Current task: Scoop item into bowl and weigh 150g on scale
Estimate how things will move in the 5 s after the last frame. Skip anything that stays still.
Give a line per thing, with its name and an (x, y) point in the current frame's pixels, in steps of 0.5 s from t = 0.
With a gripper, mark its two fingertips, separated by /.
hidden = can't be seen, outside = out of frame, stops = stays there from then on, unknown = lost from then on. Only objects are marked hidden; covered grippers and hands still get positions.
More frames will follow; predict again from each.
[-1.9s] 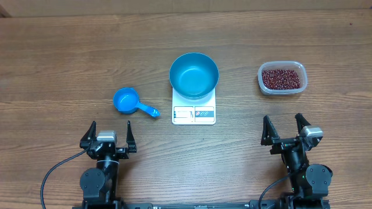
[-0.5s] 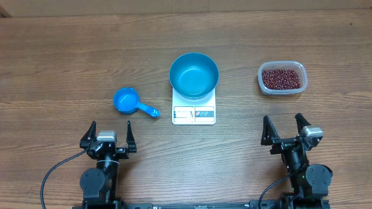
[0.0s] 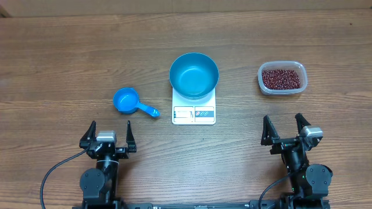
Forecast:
blue measuring scoop: (132, 103) (132, 103) (132, 103) (132, 103) (133, 104) (134, 102) (132, 85) (156, 75) (190, 79) (205, 87) (216, 95)
robot's left gripper: (96, 122)/(128, 122) (80, 118)/(116, 114) (114, 106)/(144, 109) (101, 117)/(123, 99) (113, 114)/(126, 96) (124, 114)/(124, 114) (119, 91)/(119, 91) (152, 77)/(152, 77) (182, 79)/(182, 79) (195, 88)/(195, 88) (210, 99)/(210, 99)
robot's right gripper: (267, 117)/(296, 114) (267, 117)/(296, 114) (267, 117)/(296, 114) (267, 117)/(296, 114) (267, 117)/(296, 114) (267, 117)/(296, 114) (270, 114)/(299, 109) (261, 121)/(265, 118) (247, 127)/(252, 124) (233, 135)/(240, 126) (234, 129)/(240, 124)

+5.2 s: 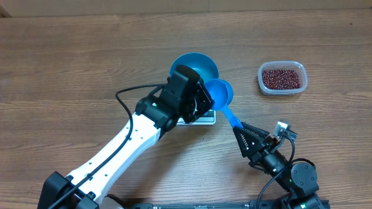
blue measuring scoop: (222, 99) (224, 105) (225, 105) (224, 107) (223, 108) (223, 109) (224, 109) (225, 108) (231, 104) (253, 95) (280, 100)
robot's left gripper: (213, 102)/(213, 102) (214, 106)/(214, 106) (215, 107)/(215, 107) (213, 109)/(213, 109) (212, 111)/(212, 111) (212, 111)/(212, 111) (213, 110)/(214, 110) (209, 114)/(218, 107) (198, 98)/(216, 90) (193, 73)/(217, 70) (183, 85)/(209, 85)
robot's right gripper: (235, 127)/(240, 124) (236, 127)/(237, 126) (234, 128)/(235, 128) (233, 129)/(234, 128) (233, 129)/(234, 128) (233, 130)/(234, 129) (233, 130)/(234, 129) (234, 129)/(234, 129) (238, 125)/(239, 125) (258, 120)/(259, 120) (281, 124)/(282, 124)

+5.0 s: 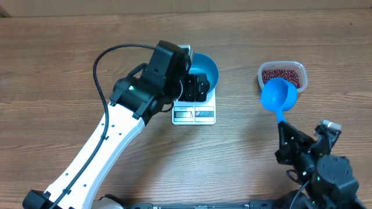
blue measuring scoop: (280, 100) (278, 96) (277, 92) (279, 93) (284, 94) (287, 92) (289, 92) (291, 91) (291, 91) (292, 90) (294, 89)
robot's left gripper: (183, 85)/(209, 85) (173, 112)/(189, 114) (196, 117)/(196, 117) (197, 116)/(198, 116) (201, 115)/(201, 115) (198, 116)/(198, 116) (199, 115)/(199, 115) (199, 112)/(199, 112) (198, 112)/(198, 112) (195, 115)/(195, 115) (205, 99)/(205, 99)
robot's right gripper: (281, 124)/(282, 124) (277, 111)/(277, 111) (276, 104)/(276, 104) (280, 113)/(280, 113) (284, 110)/(284, 110) (287, 109)/(287, 109) (287, 109)/(288, 109) (289, 108)/(289, 108) (289, 108)/(289, 108) (289, 108)/(289, 108) (291, 106)/(291, 106)

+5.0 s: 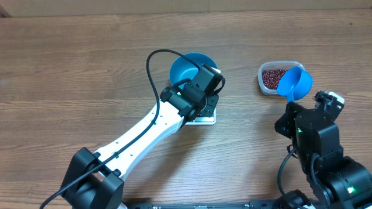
blue measuring scoop: (294, 89) (297, 88) (297, 89) (297, 89) (297, 89) (297, 89) (296, 87) (292, 82) (285, 79) (279, 79) (275, 80)
robot's left gripper: (205, 98)/(205, 98) (201, 113)/(201, 113) (200, 112)/(200, 112) (198, 113)/(199, 113) (199, 112)/(199, 112) (195, 115)/(195, 115) (187, 122)/(188, 122) (147, 110)/(173, 132) (143, 109)/(168, 131) (146, 107)/(167, 131) (138, 105)/(161, 130)
robot's right gripper: (291, 106)/(291, 106) (293, 106)/(293, 106) (293, 107)/(293, 107) (293, 107)/(293, 107) (293, 107)/(293, 107) (293, 106)/(293, 106) (293, 106)/(293, 106) (288, 99)/(288, 99) (283, 95)/(283, 95) (276, 94)/(276, 94) (273, 94)/(273, 94)

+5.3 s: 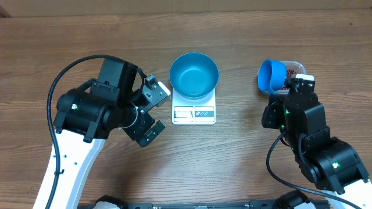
blue measuring scoop: (272, 81) (270, 83) (273, 80) hidden hidden (288, 73) (287, 75) (286, 77) (285, 78) stops
robot's right gripper: (273, 97)/(273, 97) (272, 100)/(272, 100) (277, 95)/(278, 95) (291, 85)/(291, 85) (288, 77)/(288, 77) (287, 82)/(287, 81) (283, 89)/(283, 89) (275, 87)/(275, 87) (279, 88)/(279, 88) (284, 88)/(284, 88) (279, 91)/(279, 91)

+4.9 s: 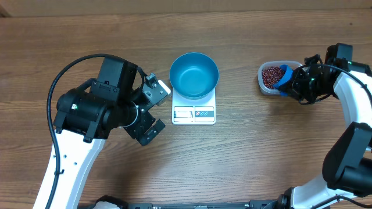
blue measuring scoop: (282, 80) (284, 80) (288, 80) (290, 79) (290, 78) (292, 77) (296, 75) (292, 71) (258, 67) (230, 66) (219, 67)
robot's right gripper: (280, 90)/(280, 90) (285, 90)/(285, 90) (286, 89)/(286, 89) (292, 88)/(292, 88) (297, 89)/(297, 89) (298, 88)/(298, 88) (302, 89)/(302, 89) (297, 87)/(297, 87) (262, 85)/(262, 85) (239, 79)/(239, 79) (225, 82)/(225, 82)

